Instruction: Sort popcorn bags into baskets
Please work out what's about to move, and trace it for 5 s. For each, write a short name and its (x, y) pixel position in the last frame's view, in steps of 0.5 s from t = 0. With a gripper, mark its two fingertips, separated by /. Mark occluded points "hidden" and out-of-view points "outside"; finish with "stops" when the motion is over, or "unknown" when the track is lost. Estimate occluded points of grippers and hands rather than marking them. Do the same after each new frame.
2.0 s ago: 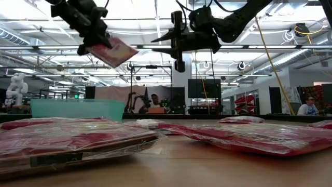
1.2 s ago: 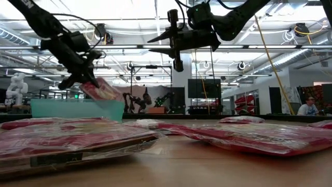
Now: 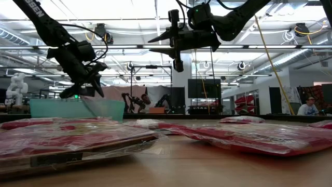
red popcorn bag: (96, 108) (93, 115) stops
red popcorn bag: (242, 120) (242, 120) (242, 120) (242, 120) (242, 120) (242, 120) (242, 120) (242, 120) (237, 119) (211, 114) (200, 119)
robot's left gripper: (96, 103)/(104, 97) (93, 95)/(100, 90) (93, 109)/(94, 108) (96, 116)/(96, 116) (103, 91)/(103, 91) (101, 69)/(102, 68) (105, 67)/(106, 65) (105, 66)/(106, 65) (105, 68)/(106, 67) (118, 56)/(120, 53) (144, 64)/(149, 54)
robot's right gripper: (149, 43)/(150, 50) (149, 43)/(150, 50) (149, 42)/(149, 49) (147, 40)/(148, 47) (164, 49)/(167, 55) (223, 75)/(228, 78) (249, 105)/(258, 107) (247, 120)/(264, 124) (255, 126)/(256, 126) (224, 107)/(224, 107) (211, 94)/(211, 94)

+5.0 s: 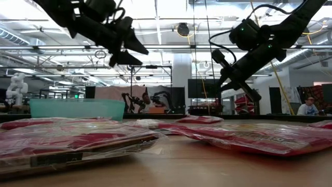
red popcorn bag: (200, 119) (200, 119) (200, 119) (200, 119) (201, 118) (203, 102) (199, 96) (198, 95) (198, 69) (198, 44) (187, 36)
robot's left gripper: (144, 64)/(149, 54) (163, 69)/(167, 63) (185, 94)/(189, 92) (177, 120)/(184, 123) (185, 120)/(185, 120) (187, 85)/(187, 85) (185, 71)/(185, 71) (187, 66)/(187, 66) (180, 40)/(181, 38) (149, 48)/(154, 41) (147, 40)/(151, 23)
robot's right gripper: (211, 94)/(211, 94) (211, 85)/(211, 85) (220, 86)/(220, 86) (220, 85)/(220, 85) (224, 87)/(224, 87) (217, 65)/(219, 69) (216, 63)/(216, 69) (197, 80)/(200, 82) (201, 66)/(201, 67) (207, 37)/(207, 39) (197, 32)/(197, 33)

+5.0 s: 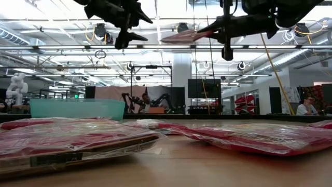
red popcorn bag: (187, 36) (174, 27) (167, 27) (159, 28) (158, 31) (143, 44) (111, 64) (83, 82) (80, 86) (80, 88) (73, 101)
robot's left gripper: (147, 40)/(151, 23) (147, 33)/(149, 14) (151, 36)/(153, 19) (152, 33)/(153, 20) (158, 29)/(158, 27) (145, 39)/(145, 39) (105, 66)/(105, 65) (82, 76)/(83, 76) (87, 77)/(87, 77) (84, 74)/(84, 74) (75, 91)/(76, 91)
robot's right gripper: (197, 32)/(197, 33) (184, 25)/(184, 27) (170, 27)/(170, 28) (168, 26)/(168, 27) (169, 29)/(169, 31) (173, 40)/(175, 49) (176, 45)/(178, 55) (177, 49)/(180, 58) stops

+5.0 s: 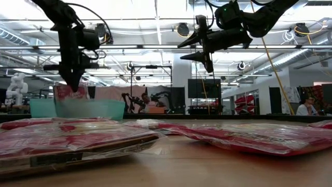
red popcorn bag: (73, 102) (63, 107) (62, 111) (61, 114) (59, 114) (56, 114) (50, 114) stops
red popcorn bag: (44, 125) (44, 125) (44, 125) (44, 125) (44, 125) (44, 125) (44, 125) (44, 125) (44, 125) (44, 125) (65, 124)
robot's left gripper: (74, 92)/(76, 92) (65, 95)/(71, 96) (73, 93)/(82, 93) (74, 111)/(76, 111) (52, 111)/(53, 111) (69, 117)/(70, 117) (59, 109)/(60, 109) (81, 86)/(81, 86) (54, 77)/(54, 73) (15, 108)/(9, 96) (5, 132)/outside
robot's right gripper: (178, 48)/(180, 58) (178, 47)/(181, 57) (179, 49)/(181, 59) (179, 48)/(182, 58) (179, 48)/(182, 58) (179, 48)/(182, 58) (179, 48)/(182, 58) (179, 48)/(182, 58) (177, 44)/(179, 56) (171, 38)/(174, 50) (171, 37)/(174, 50)

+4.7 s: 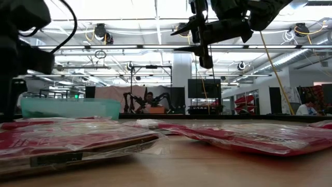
red popcorn bag: (44, 125) (75, 123) (107, 122) (126, 116) (139, 108) (153, 97) (156, 97) (159, 86) (162, 74) (166, 58) (174, 25)
red popcorn bag: (151, 127) (158, 127) (164, 128) (167, 128) (167, 128) (167, 128) (167, 128) (165, 128) (164, 128) stops
robot's left gripper: (8, 118)/outside (17, 130)/(11, 128) (58, 130)/(56, 127) (72, 122)/(72, 121) (94, 93)/(94, 93) (116, 70)/(116, 70) (122, 71)/(122, 71) (122, 72)/(122, 72) (127, 74)/(127, 74) (130, 63)/(131, 57) (123, 32)/(124, 23)
robot's right gripper: (171, 37)/(174, 49) (172, 36)/(174, 49) (173, 36)/(175, 50) (180, 50)/(185, 63) (186, 63)/(195, 77) (159, 53)/(164, 79) (161, 76)/(158, 99) (146, 80)/(144, 98) (153, 80)/(150, 98) (151, 45)/(151, 47) (172, 9)/(172, 10)

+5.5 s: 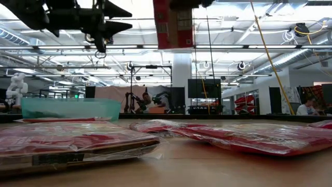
red popcorn bag: (174, 20) (162, 18) (159, 15) (153, 19) (141, 23) (128, 22) (126, 36) (127, 38) (134, 41) (137, 45) (136, 46)
robot's left gripper: (133, 26)/(132, 15) (142, 38)/(142, 21) (154, 39)/(154, 24) (156, 31)/(156, 30) (138, 25)/(138, 24) (132, 27)/(132, 25) (132, 34)/(132, 32) (132, 38)/(132, 37) (132, 45)/(132, 28) (133, 52)/(134, 38) (133, 46)/(133, 45)
robot's right gripper: (169, 7)/(169, 7) (162, 21)/(162, 20) (158, 10)/(158, 9) (162, 22)/(161, 18) (167, 28)/(170, 29) (161, 14)/(163, 26) (145, 28)/(146, 41) (141, 36)/(141, 37) (149, 41)/(149, 42) (150, 43)/(150, 43) (148, 45)/(148, 46)

